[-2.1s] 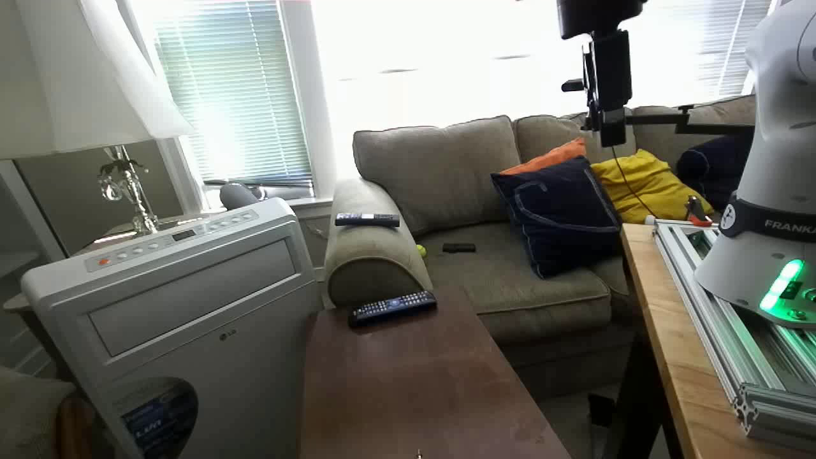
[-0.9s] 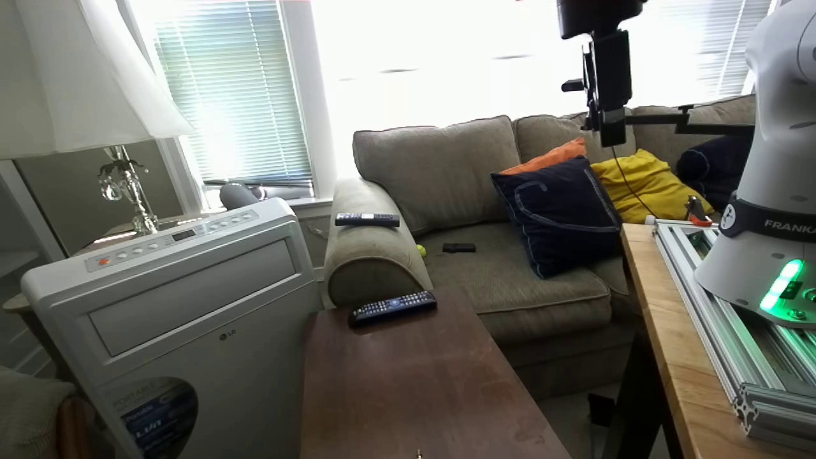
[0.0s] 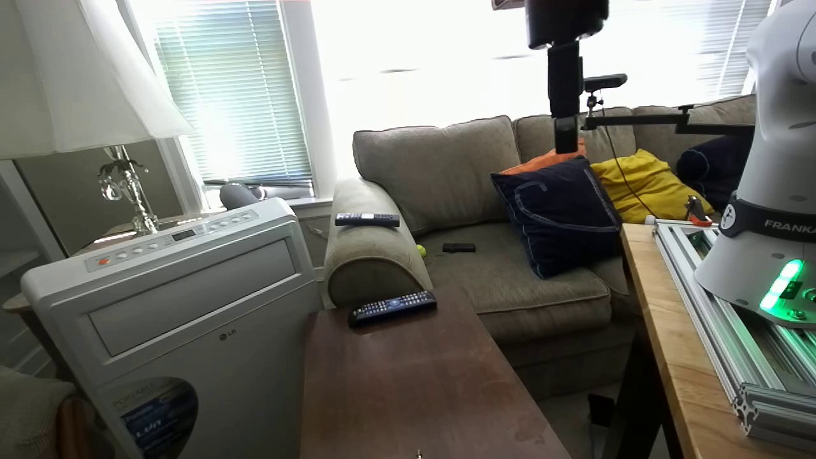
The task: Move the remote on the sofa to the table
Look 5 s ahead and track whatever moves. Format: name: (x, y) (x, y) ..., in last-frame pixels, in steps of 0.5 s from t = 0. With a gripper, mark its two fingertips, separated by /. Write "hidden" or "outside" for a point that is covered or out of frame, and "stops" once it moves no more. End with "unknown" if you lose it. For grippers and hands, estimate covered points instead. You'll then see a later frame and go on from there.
gripper: (564, 141)/(561, 152) (469, 145)/(441, 146) (393, 130)/(361, 129) (390, 133)/(357, 133) (363, 144)/(338, 150) (359, 153)/(339, 164) (367, 164)/(348, 176) (366, 165)/(350, 178) (379, 176)/(370, 189) (383, 200)/(376, 213) (375, 206)/(370, 219)

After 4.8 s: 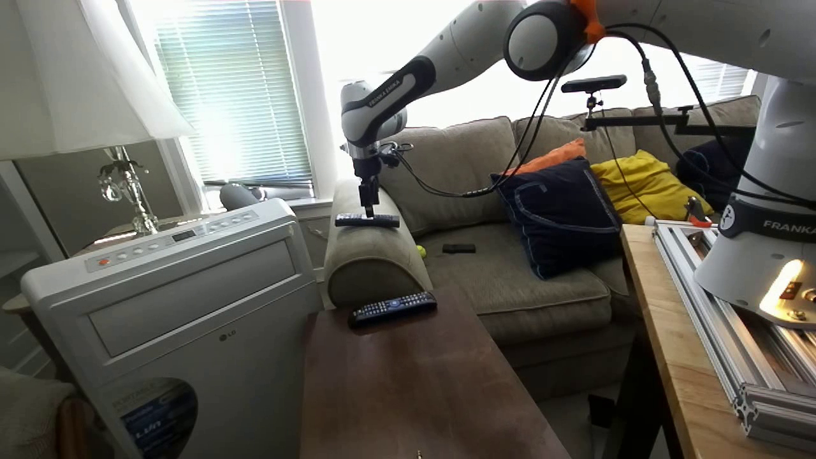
black remote control: (367, 221) (367, 221) (367, 222) (362, 206) (357, 191) (358, 174) (365, 157) (369, 152) (364, 154) (354, 159) (349, 162)
gripper: (376, 204)/(372, 217) (377, 212)/(374, 224) (382, 220)/(380, 228) (376, 219)/(374, 225) (372, 202)/(370, 209) (370, 171)/(363, 177) (382, 158)/(374, 163) (386, 151)/(378, 156) (383, 153)/(376, 158) (369, 159)/(368, 162) (364, 161)/(366, 163)

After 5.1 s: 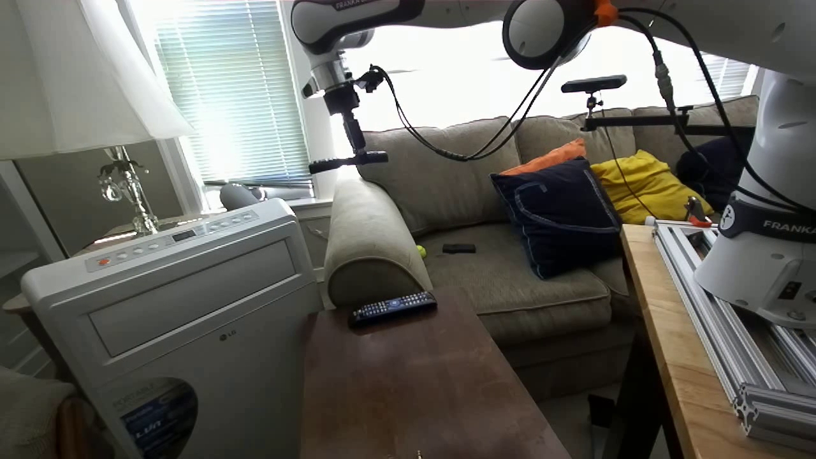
black remote control: (348, 162) (350, 175) (350, 190) (348, 205) (337, 212) (342, 222) (352, 233) (353, 229) (346, 223) (346, 187) (351, 170)
gripper: (364, 162)/(367, 163) (364, 174)/(368, 175) (375, 195)/(384, 192) (365, 204)/(375, 201) (350, 210)/(359, 210) (355, 218)/(365, 218) (363, 230)/(374, 228) (364, 228)/(376, 226) (358, 226)/(367, 226) (356, 185)/(362, 186) (364, 172)/(369, 172)

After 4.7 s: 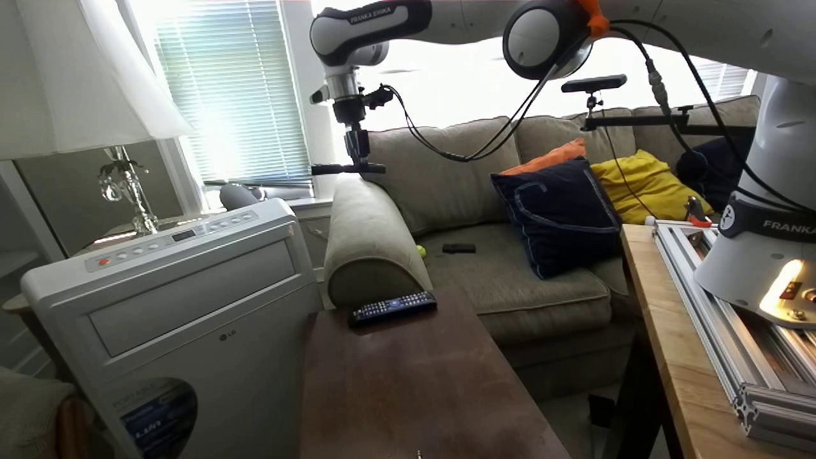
black remote control: (348, 170) (353, 171) (355, 177) (368, 184) (387, 183) (392, 167) (388, 156) (386, 153) (385, 154) (384, 135) (387, 112)
gripper: (361, 172)/(366, 173) (365, 174)/(371, 174) (365, 174)/(371, 174) (384, 199)/(389, 199) (399, 184)/(405, 183) (404, 173)/(413, 171) (396, 158)/(407, 157) (396, 161)/(404, 158) (396, 162)/(404, 159) (397, 142)/(401, 140) (398, 123)/(406, 120)

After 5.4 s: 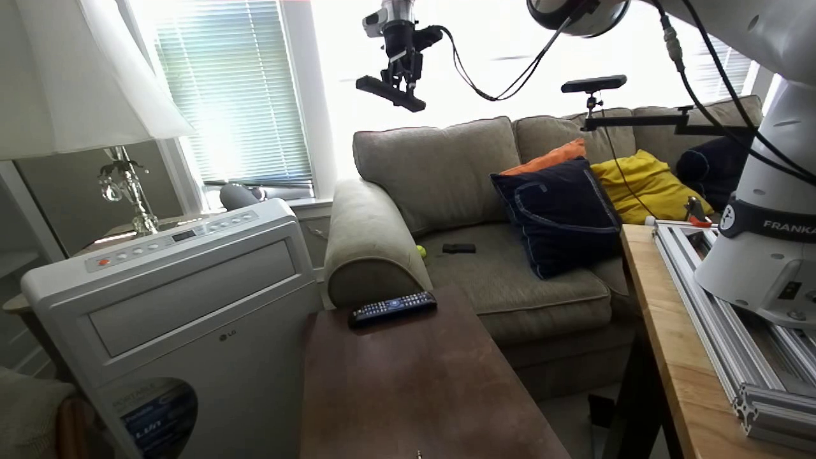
black remote control: (390, 93) (388, 81) (387, 68) (383, 57) (373, 47) (363, 38) (353, 38) (342, 65) (329, 107) (326, 163) (322, 206)
gripper: (399, 107)/(411, 102) (399, 104)/(411, 99) (390, 98)/(403, 93) (391, 74)/(410, 68) (384, 58)/(406, 52) (357, 57)/(381, 49) (352, 56)/(377, 48) (351, 70)/(375, 62) (334, 131)/(356, 122) (332, 180)/(353, 168) (326, 219)/(348, 205)

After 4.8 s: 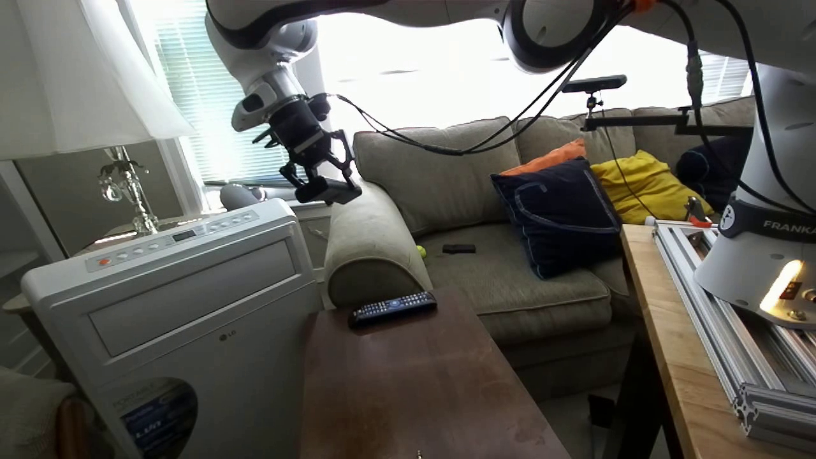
black remote control: (328, 191) (314, 226) (315, 231) (280, 244) (264, 264) (297, 296) (330, 328) (331, 329) (342, 344) (356, 353) (362, 358)
gripper: (334, 203)/(355, 189) (319, 238)/(342, 224) (320, 242)/(343, 228) (288, 248)/(312, 238) (280, 259)/(300, 256) (314, 292)/(331, 290) (341, 313)/(356, 314) (342, 315)/(357, 316) (353, 329)/(367, 330) (367, 338)/(380, 340) (373, 342)/(391, 344)

